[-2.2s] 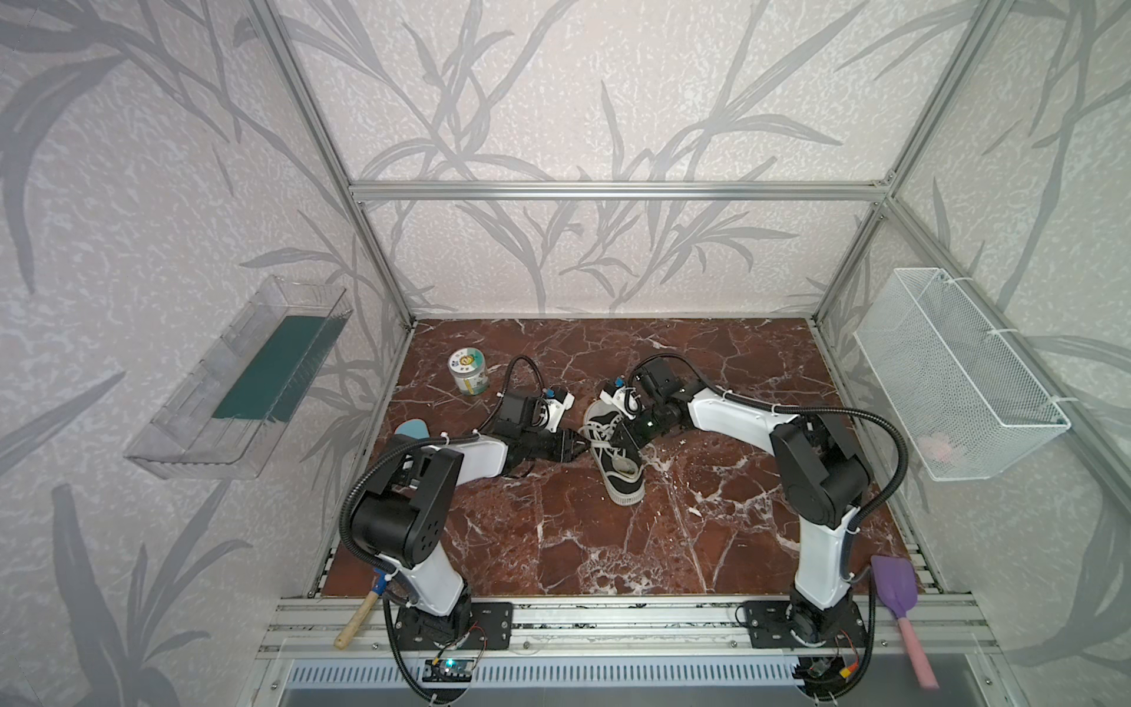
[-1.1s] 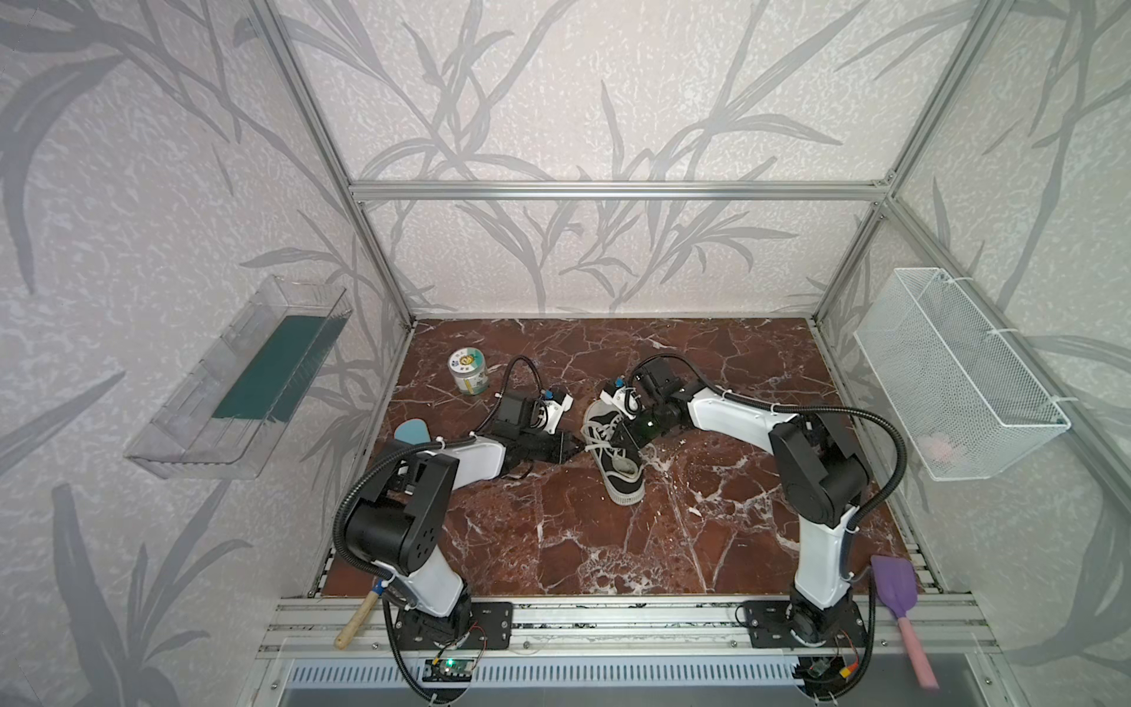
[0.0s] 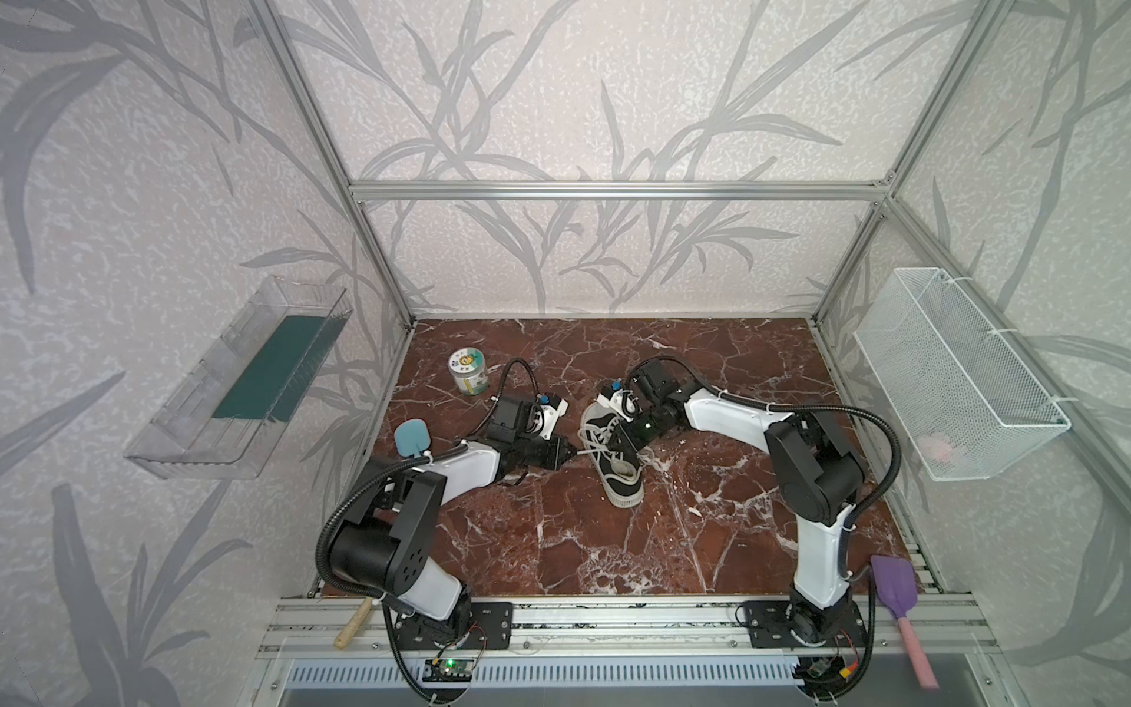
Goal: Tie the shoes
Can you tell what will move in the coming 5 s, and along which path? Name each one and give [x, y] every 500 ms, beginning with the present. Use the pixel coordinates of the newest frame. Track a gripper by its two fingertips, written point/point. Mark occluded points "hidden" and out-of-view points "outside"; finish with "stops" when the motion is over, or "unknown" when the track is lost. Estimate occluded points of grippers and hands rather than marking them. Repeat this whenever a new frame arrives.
robot's left gripper: [575, 450]/[575, 450] [571, 452]/[571, 452] [566, 453]/[574, 455] [550, 439]/[571, 444] [541, 442]/[564, 446] [528, 440]/[561, 446] [503, 425]/[543, 429] [560, 423]/[589, 421] [587, 430]/[614, 428] [597, 414]/[622, 414] [594, 419]/[621, 418]
robot's right gripper: [609, 448]/[611, 446] [610, 448]/[612, 446] [608, 450]/[613, 446] [602, 445]/[614, 436] [585, 452]/[595, 442] [592, 443]/[614, 425] [677, 424]/[710, 414] [693, 425]/[728, 418] stops

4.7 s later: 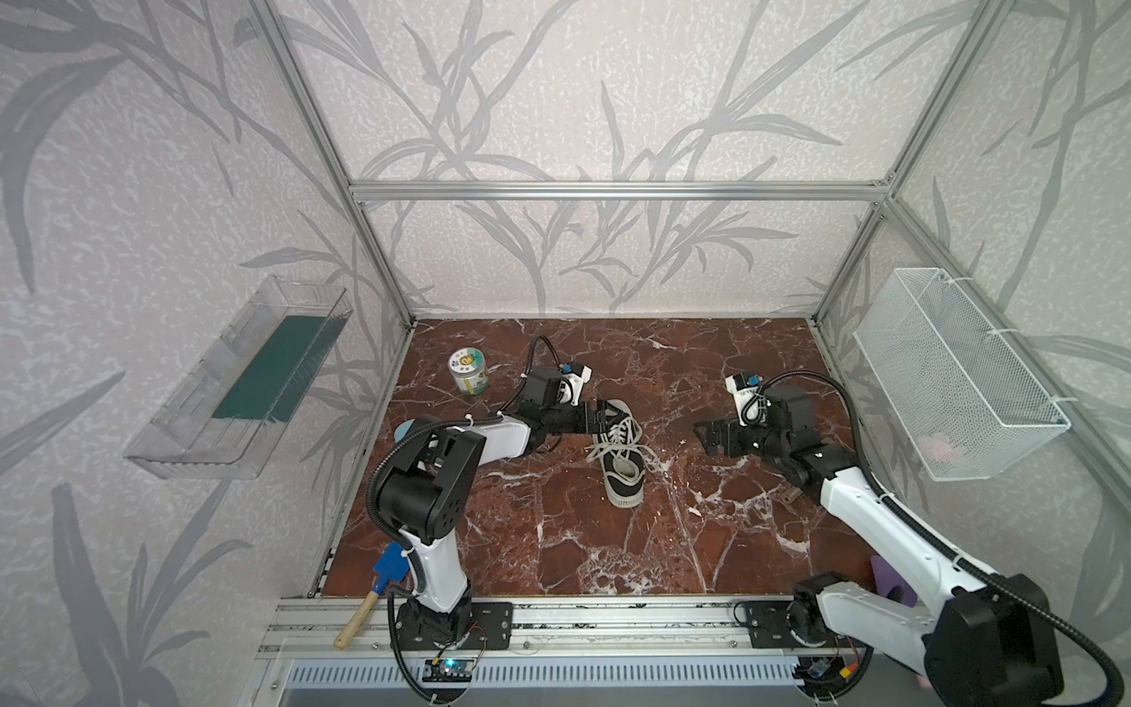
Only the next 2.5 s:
robot's left gripper: [596, 415]/[622, 415] [595, 422]/[622, 422] [586, 409]/[615, 413] [478, 380]/[523, 385] [446, 420]/[489, 416] [442, 416]/[484, 409]
robot's right gripper: [694, 426]/[729, 419] [694, 426]/[729, 419] [694, 432]/[730, 425] [719, 416]/[760, 412] stops

